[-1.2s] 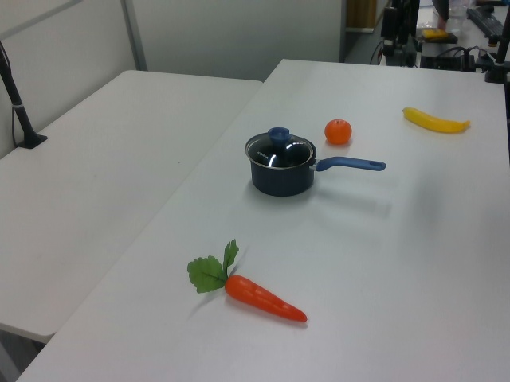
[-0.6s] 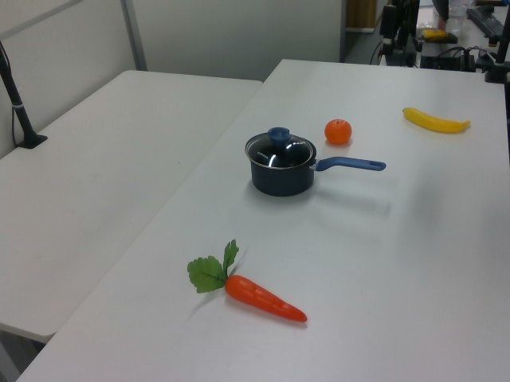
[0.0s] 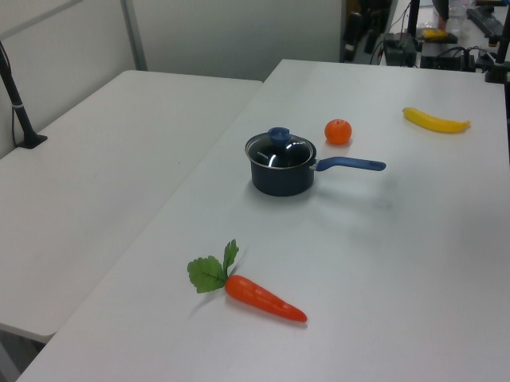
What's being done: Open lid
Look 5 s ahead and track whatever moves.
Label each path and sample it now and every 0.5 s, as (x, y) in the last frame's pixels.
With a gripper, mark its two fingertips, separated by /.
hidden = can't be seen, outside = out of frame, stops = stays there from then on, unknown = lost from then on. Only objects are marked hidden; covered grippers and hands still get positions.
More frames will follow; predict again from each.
glass lid with blue knob: (280, 149) (280, 149) (280, 149) (280, 149) (280, 149) (280, 149) (281, 149) (287, 143) (311, 128) (354, 111) (386, 124)
gripper: (365, 54)/(347, 61) (335, 73)/(305, 72) (305, 108)/(272, 102) (294, 121)/(264, 118) (295, 130)/(265, 128) (293, 138)/(265, 138) (290, 139)/(269, 139) (295, 138)/(274, 139) (317, 111)/(297, 113) (360, 98)/(343, 103) (394, 111)/(381, 117)

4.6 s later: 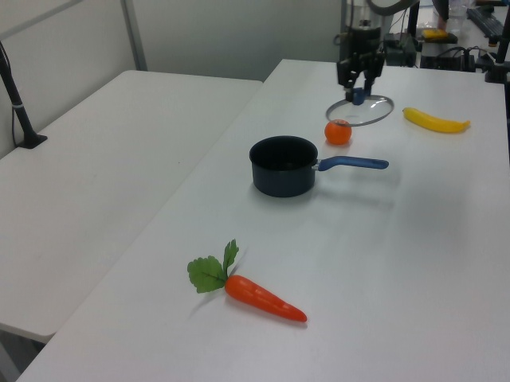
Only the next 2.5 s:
glass lid with blue knob: (360, 109) (390, 126) (387, 136) (384, 143) stops
gripper: (366, 97)/(350, 102) (394, 114)/(382, 120) (395, 124)/(383, 131) (389, 130)/(378, 137) (390, 132)/(378, 139) (389, 110)/(371, 120)

